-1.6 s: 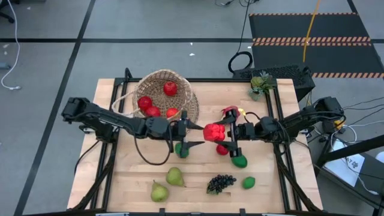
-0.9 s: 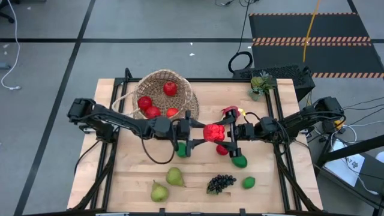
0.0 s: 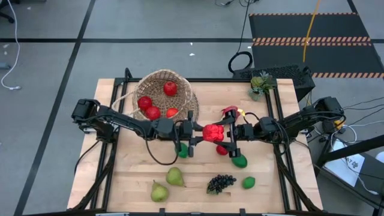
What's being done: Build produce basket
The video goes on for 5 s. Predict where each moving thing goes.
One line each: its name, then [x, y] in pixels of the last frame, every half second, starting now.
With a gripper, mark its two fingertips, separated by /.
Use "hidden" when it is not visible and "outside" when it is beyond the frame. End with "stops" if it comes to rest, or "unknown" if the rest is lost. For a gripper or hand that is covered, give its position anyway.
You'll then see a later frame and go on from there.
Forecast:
red bell pepper: [213, 133] [206, 129] [198, 124] [189, 120] [174, 119] [171, 126] [169, 130] [169, 132] [171, 126] [169, 117] [165, 108]
robot's left gripper: [212, 132]/[212, 137] [212, 134]/[212, 135] [208, 132]/[208, 133] [182, 117]/[183, 118] [168, 114]/[168, 115] [166, 117]/[166, 117] stops

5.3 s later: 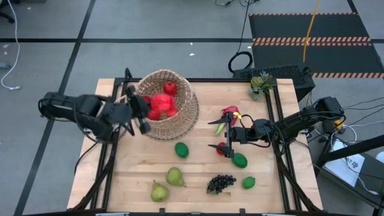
red bell pepper: [163, 103] [159, 87] [161, 91] [163, 95] [166, 100] stops
robot's left gripper: [157, 104]/[158, 104] [151, 91]/[151, 91] [150, 90]/[151, 91] [148, 93]/[149, 94] [149, 94]/[149, 95] [148, 96]/[148, 96] [146, 95]/[146, 96] [160, 106]/[160, 106] [177, 127]/[177, 127] [177, 142]/[176, 143] [175, 153]/[174, 154]
robot's right gripper: [208, 144]/[208, 124] [208, 144]/[208, 124] [208, 144]/[208, 124] [208, 144]/[208, 124] [208, 144]/[208, 124] [208, 144]/[208, 124] [207, 144]/[208, 124] [208, 144]/[208, 124] [208, 144]/[207, 124] [208, 153]/[210, 135] [220, 168]/[222, 151]

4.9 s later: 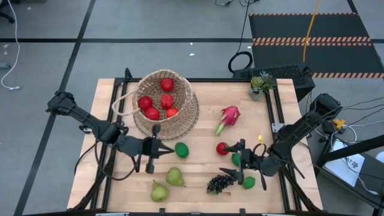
red strawberry: [223, 148] [223, 148] [223, 148] [223, 148] [223, 148] [224, 148] [224, 149] [224, 149] [222, 150] [213, 150] [208, 148]
robot's left gripper: [174, 152]/[174, 152] [178, 156]/[177, 157] [179, 149]/[179, 150] [179, 149]/[179, 150] [180, 150]/[179, 151] [181, 149]/[181, 150] [183, 143]/[183, 144] stops
robot's right gripper: [219, 168]/[221, 150] [216, 170]/[219, 153] [212, 172]/[214, 153] [217, 165]/[218, 148] [219, 163]/[220, 147] [219, 158]/[219, 142] [221, 157]/[221, 141] [221, 155]/[221, 143] [220, 155]/[220, 143] [210, 156]/[211, 144] [206, 154]/[205, 141]

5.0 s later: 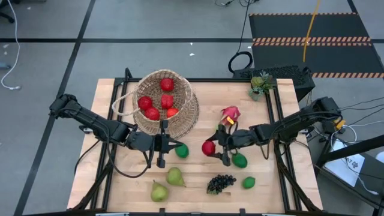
red strawberry: [208, 148] [207, 141] stops
robot's right gripper: [206, 154]/[205, 141] [204, 148]/[204, 134] stops

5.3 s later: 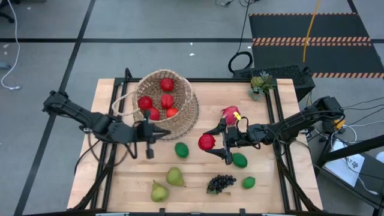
red strawberry: [206, 142] [196, 123] [178, 103] [171, 102] [169, 101] [167, 95] [169, 96] [174, 93] [177, 91] stops
robot's left gripper: [171, 132]/[171, 134] [163, 128]/[163, 130] [153, 127]/[153, 128] [152, 127]/[152, 129] [152, 126]/[152, 128] [152, 127]/[152, 128] [152, 127]/[152, 128] [152, 127]/[152, 128] [153, 129]/[153, 130] stops
robot's right gripper: [205, 149]/[203, 134] [192, 130]/[195, 115] [169, 105]/[175, 91] [167, 111]/[171, 98] [163, 107]/[167, 92] [162, 101]/[166, 86] [167, 101]/[169, 87] [168, 98]/[172, 81] [166, 121]/[168, 102] [185, 151]/[187, 130] [195, 166]/[198, 146]

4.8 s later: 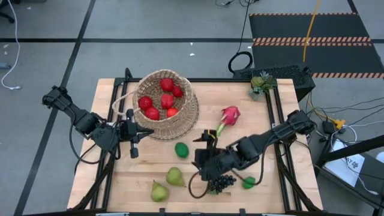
robot's left gripper: [155, 131]/[155, 132] [155, 131]/[155, 132] [160, 139]/[160, 140] [173, 164]/[172, 167] [190, 176]/[187, 184] [193, 173]/[191, 180] [196, 166]/[193, 173] [197, 162]/[194, 169] [198, 157]/[195, 164] [198, 156]/[196, 163] [200, 152]/[199, 160]
robot's right gripper: [192, 162]/[194, 142] [193, 172]/[195, 153] [187, 161]/[188, 144] [193, 168]/[192, 150] [210, 177]/[209, 157] [214, 175]/[212, 156] [214, 146]/[214, 133] [219, 134]/[219, 126] [219, 131]/[219, 125] [217, 127]/[217, 127] [216, 124]/[216, 124]

